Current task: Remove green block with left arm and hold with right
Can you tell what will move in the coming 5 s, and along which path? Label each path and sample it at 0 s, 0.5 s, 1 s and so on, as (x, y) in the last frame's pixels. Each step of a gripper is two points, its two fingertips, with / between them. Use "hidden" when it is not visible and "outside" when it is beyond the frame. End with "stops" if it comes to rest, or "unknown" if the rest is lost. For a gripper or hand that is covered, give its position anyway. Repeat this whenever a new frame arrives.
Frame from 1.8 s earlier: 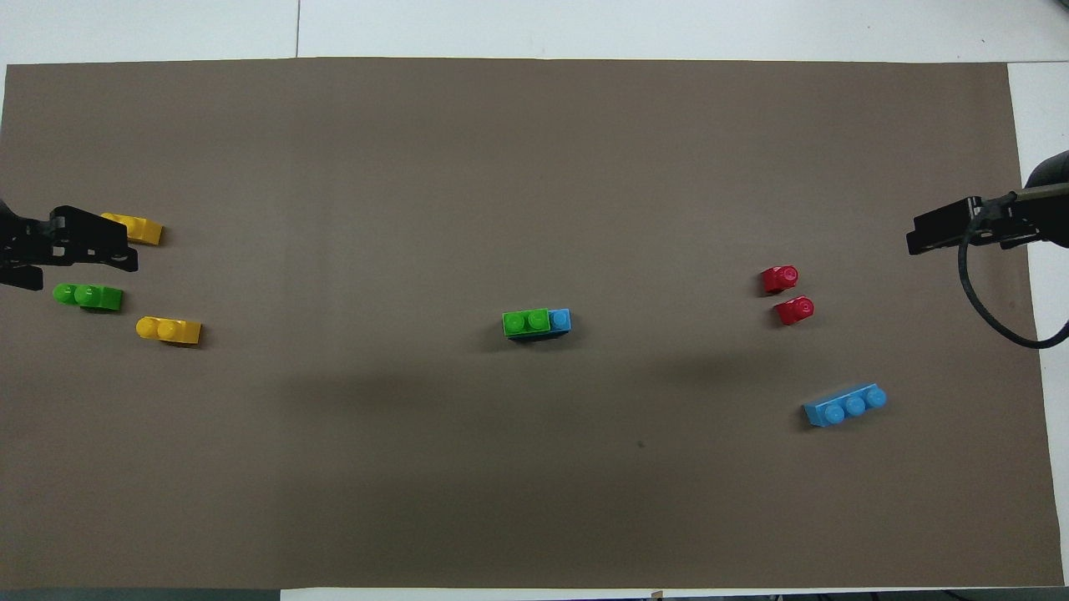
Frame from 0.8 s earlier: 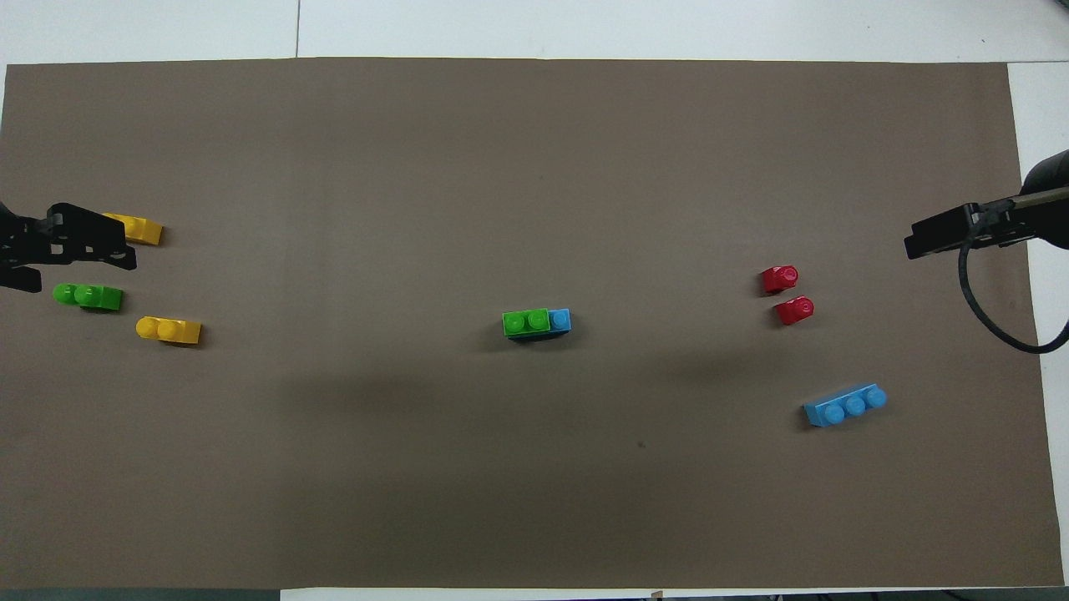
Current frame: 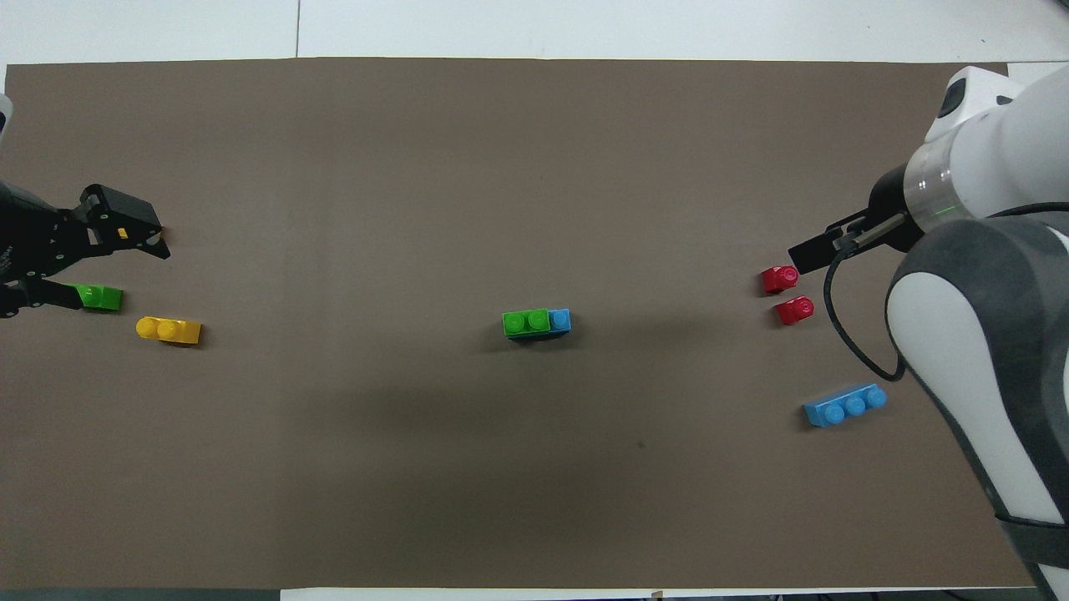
robot's left gripper: (157, 248)/(75, 295) (214, 251)/(149, 318) (282, 252)/(243, 332) (342, 269)/(328, 353) (414, 304)/(414, 385) (466, 311)/(476, 385) (493, 313)/(509, 380) (502, 304)/(522, 368) (500, 297)/(521, 357) stops
robot's right gripper: (869, 223)/(799, 257) (819, 218)/(767, 268) (762, 224)/(727, 281) (699, 242)/(682, 304) (641, 265)/(630, 324) (597, 280)/(592, 339) (581, 290)/(580, 350) (575, 291)/(573, 349) (557, 301)/(557, 358) stops

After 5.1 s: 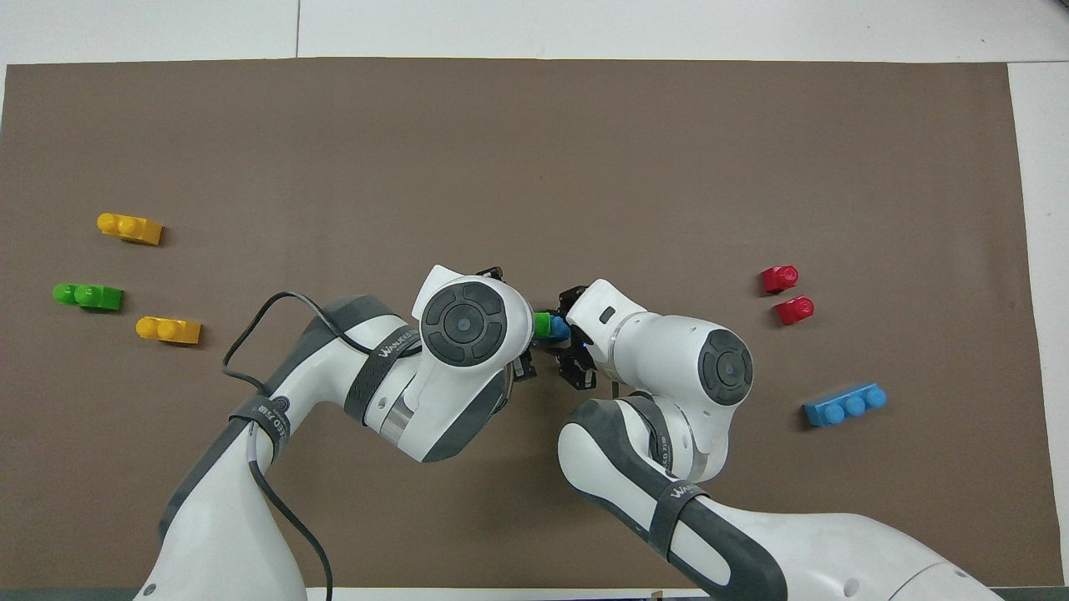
green block: (528, 326) (526, 332) (532, 329) (525, 315) (486, 303) (430, 289) (337, 271) (261, 270) (230, 269) stops
blue block: (538, 329) (538, 334) (541, 331) (541, 329) (540, 324) (552, 309) (614, 264) (752, 213) (872, 194) (888, 214) (856, 247)
robot's left gripper: (502, 292)/(522, 350) (503, 293)/(523, 350) (511, 306)/(522, 341) (512, 308)/(519, 330) (483, 300)/(490, 324) (423, 279)/(426, 303) (325, 255)/(321, 279) (248, 252)/(238, 274) (219, 252)/(207, 273) stops
robot's right gripper: (553, 310)/(553, 349) (552, 318)/(552, 340) (554, 314)/(554, 336) (556, 313)/(555, 334) (555, 313)/(555, 334) (559, 302)/(557, 323) (632, 257)/(627, 280) (763, 206)/(754, 229) (918, 196)/(902, 215) (904, 225)/(882, 233) (867, 264)/(846, 268)

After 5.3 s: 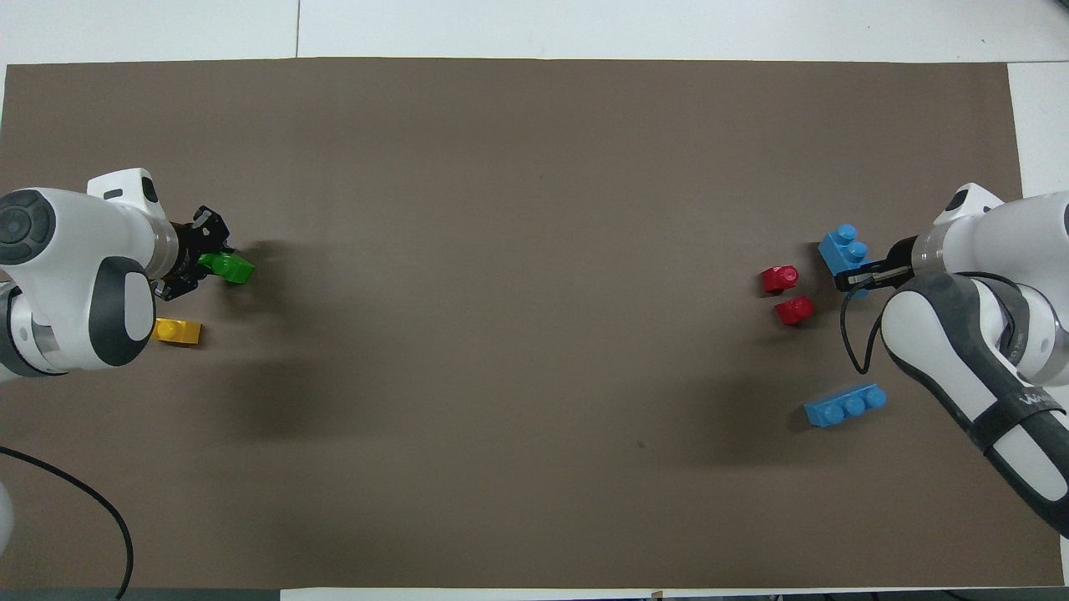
robot's left gripper: (223, 247)/(212, 265) (223, 245)/(212, 264) (227, 232)/(200, 276) (217, 219)/(185, 270) (193, 199)/(154, 252) (163, 199)/(101, 241) (127, 227)/(43, 250) (109, 260)/(15, 274) stops
robot's right gripper: (860, 277)/(840, 281) (856, 283)/(836, 287) (874, 278)/(825, 288) (923, 227)/(860, 239) (955, 225)/(887, 241) (1004, 258)/(918, 271) (1012, 289)/(922, 301) (1022, 294)/(927, 303) (1006, 276)/(914, 282) (1024, 267)/(931, 271) (1027, 262)/(934, 266)

